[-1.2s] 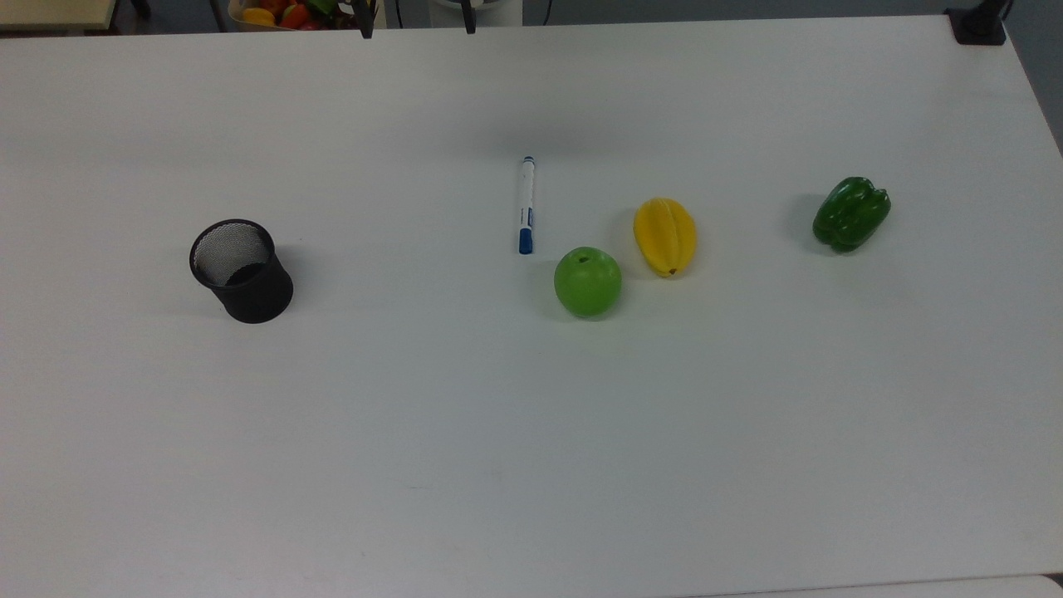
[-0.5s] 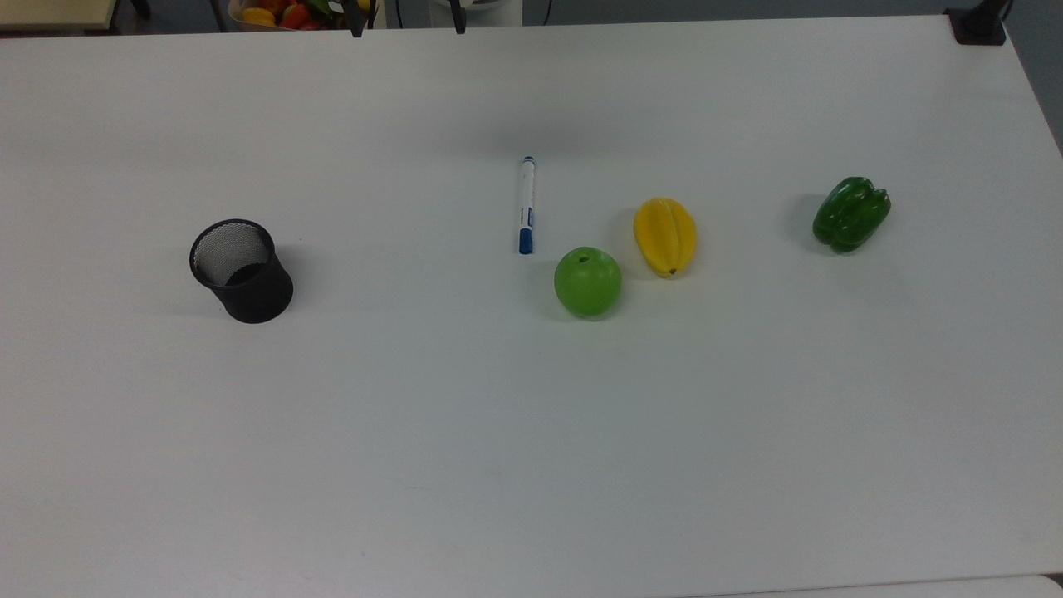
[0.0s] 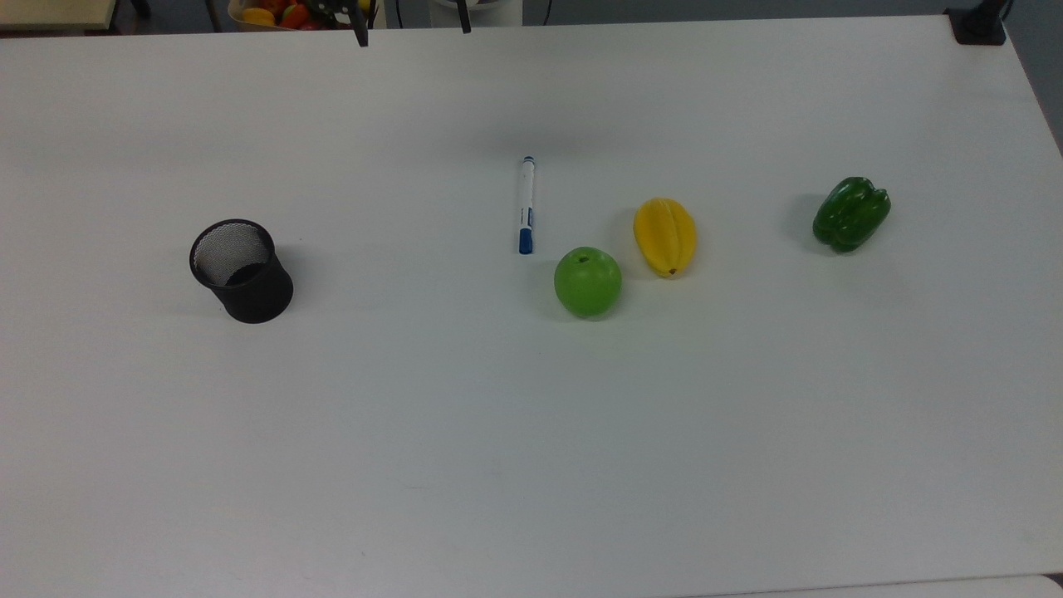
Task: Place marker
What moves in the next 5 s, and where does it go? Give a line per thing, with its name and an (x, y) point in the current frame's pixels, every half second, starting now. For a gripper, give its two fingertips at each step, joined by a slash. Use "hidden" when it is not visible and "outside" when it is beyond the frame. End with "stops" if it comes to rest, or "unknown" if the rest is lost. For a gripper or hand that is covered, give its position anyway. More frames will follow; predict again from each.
white marker with blue cap: (527, 204) (527, 204) (527, 204) (527, 204) (527, 204) (526, 204) (523, 204) (520, 204) (488, 171) (442, 103) (361, 84)
gripper: (368, 42)/(460, 29) (379, 65)/(465, 44) (430, 121)/(509, 112) (456, 180)/(530, 180) (473, 225)/(543, 230) (490, 243)/(546, 247) (514, 248)/(527, 249) (513, 248)/(525, 249) (480, 223)/(493, 225) (433, 134)/(448, 135) (376, 100)/(392, 100)

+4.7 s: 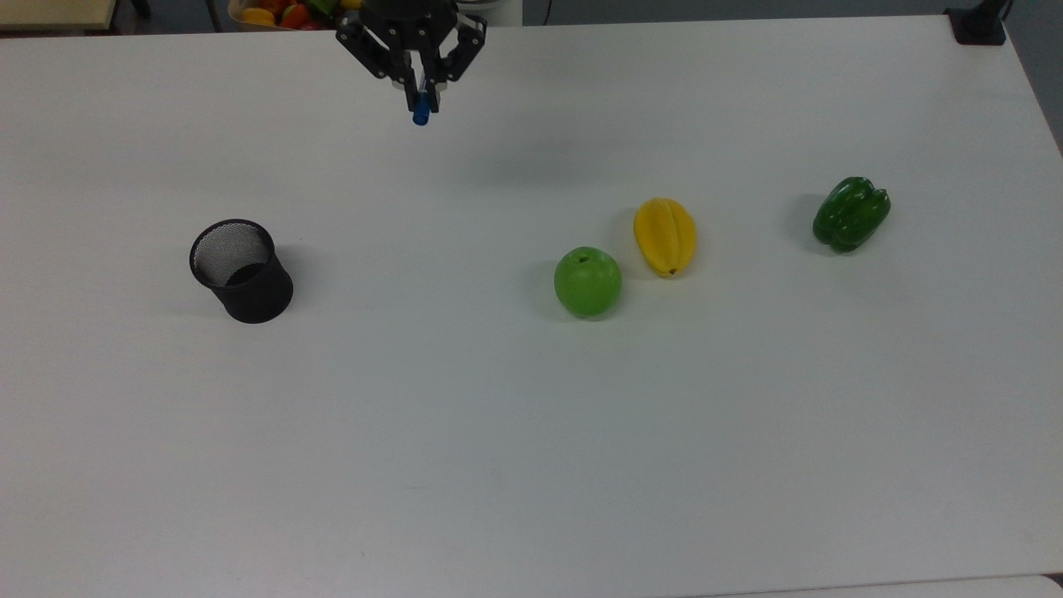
white marker with blue cap: (425, 76) (329, 87) (241, 130) (194, 212) (186, 250) (199, 257) (218, 264) stops
gripper: (417, 112)/(433, 112) (338, 98)/(354, 98) (216, 156)/(233, 158) (151, 238)/(166, 241) (152, 267)/(166, 272) (167, 275)/(181, 280) (185, 282)/(200, 286) (169, 273)/(221, 288) (164, 261)/(243, 282) (216, 169)/(300, 173) (269, 33)/(351, 36)

